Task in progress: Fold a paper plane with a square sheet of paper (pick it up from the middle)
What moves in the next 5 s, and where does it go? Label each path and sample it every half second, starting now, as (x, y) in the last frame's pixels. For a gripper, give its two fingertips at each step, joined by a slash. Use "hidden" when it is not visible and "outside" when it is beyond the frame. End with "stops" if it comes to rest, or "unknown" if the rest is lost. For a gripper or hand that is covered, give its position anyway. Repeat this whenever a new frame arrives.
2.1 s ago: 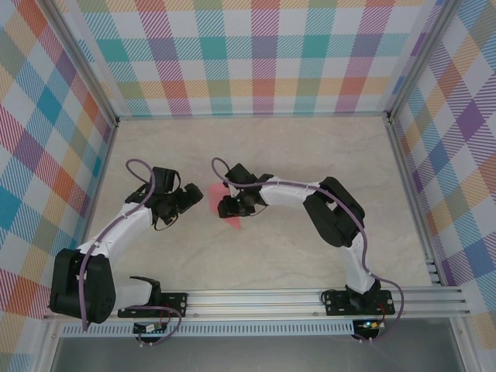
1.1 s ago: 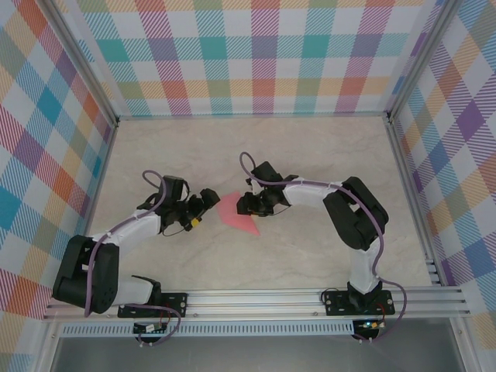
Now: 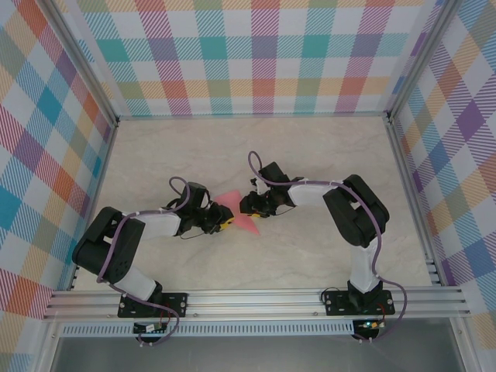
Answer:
robot's left gripper: (231, 222)/(234, 218) (234, 216)/(234, 216) (233, 215)/(233, 215) (233, 215)/(233, 215) (233, 214)/(233, 214) (222, 206)/(229, 199) (211, 204)/(221, 194) (215, 210)/(225, 200) (228, 212)/(235, 206) (232, 209)/(238, 205) (234, 209)/(240, 204)
robot's right gripper: (240, 212)/(248, 214) (245, 206)/(260, 205) (244, 228)/(253, 214) (238, 229)/(242, 217) (238, 221)/(240, 215) (238, 220)/(239, 218) (241, 216)/(242, 215) (242, 214)/(243, 214) stops

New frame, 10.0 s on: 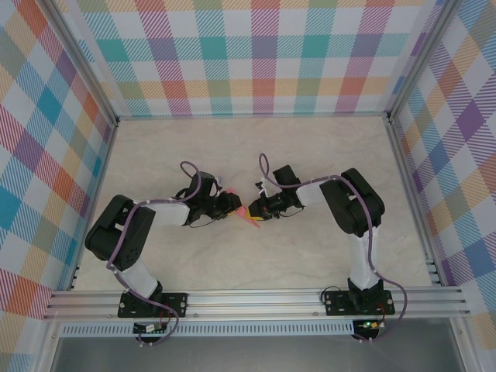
robot's right gripper: (246, 217)/(247, 217) (246, 217)/(247, 217) (246, 216)/(247, 217) (248, 218)/(249, 218) (251, 212)/(253, 212) (244, 215)/(245, 215) (247, 219)/(248, 219) (248, 219)/(249, 219) (248, 221)/(249, 221) (252, 224)/(253, 224) (252, 224)/(254, 224)

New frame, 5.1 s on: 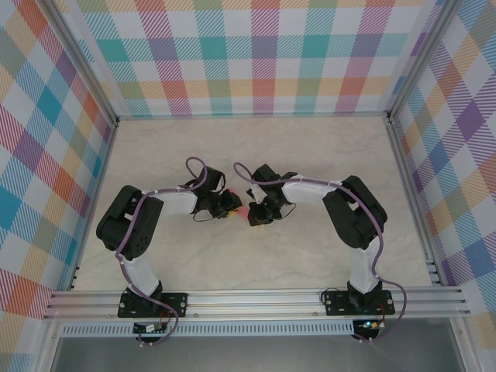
robot's left gripper: (236, 210)/(240, 207) (236, 210)/(240, 207) (236, 210)/(240, 207) (236, 210)/(240, 207) (236, 210)/(240, 207) (236, 210)/(240, 207) (236, 209)/(240, 206) (230, 206)/(236, 204) (231, 200)/(237, 197) (238, 201)/(243, 198) (244, 206)/(249, 203)
robot's right gripper: (252, 225)/(254, 225) (251, 224)/(253, 224) (248, 221)/(250, 221) (250, 222)/(251, 222) (254, 226)/(256, 226) (246, 215)/(248, 215) (247, 219)/(249, 219) stops

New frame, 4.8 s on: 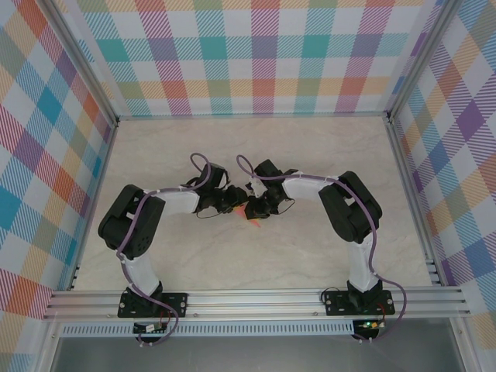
robot's left gripper: (243, 204)/(248, 201) (242, 206)/(247, 202) (233, 204)/(238, 200) (224, 203)/(230, 199) (212, 200)/(218, 195) (219, 193)/(224, 190) (223, 199)/(228, 196) (216, 198)/(221, 195) (201, 197)/(207, 193) (203, 199)/(214, 192) (221, 209)/(238, 200)
robot's right gripper: (247, 220)/(249, 220) (248, 220)/(249, 220) (248, 220)/(249, 220) (248, 220)/(249, 220) (248, 220)/(249, 220) (248, 220)/(249, 220) (248, 220)/(249, 220) (248, 220)/(249, 220) (247, 219)/(249, 219) (245, 201)/(256, 201) (272, 201)/(293, 201)

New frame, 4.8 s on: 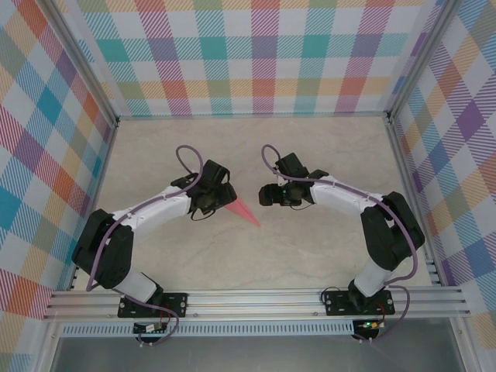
pink paper sheet: (234, 204) (234, 204) (234, 204) (240, 203) (269, 197) (271, 205) (266, 209) (266, 208) (266, 208) (266, 206) (265, 204)
robot's left gripper: (214, 204)/(230, 196) (229, 208)/(239, 201) (234, 207)/(235, 205) (243, 199)/(243, 199) (262, 195)/(262, 195) (263, 207)/(263, 207) (258, 210)/(258, 210) (258, 210)/(258, 210) (246, 209)/(254, 205) (215, 205)/(231, 197) (199, 213)/(220, 203)
robot's right gripper: (263, 200)/(280, 199) (275, 199)/(297, 199) (276, 199)/(297, 199) (283, 193)/(305, 195) (285, 189)/(306, 194) (277, 200)/(293, 206) (266, 212)/(277, 214) (263, 219)/(273, 221) (264, 219)/(270, 219) (263, 217)/(268, 218) (266, 216)/(267, 216)

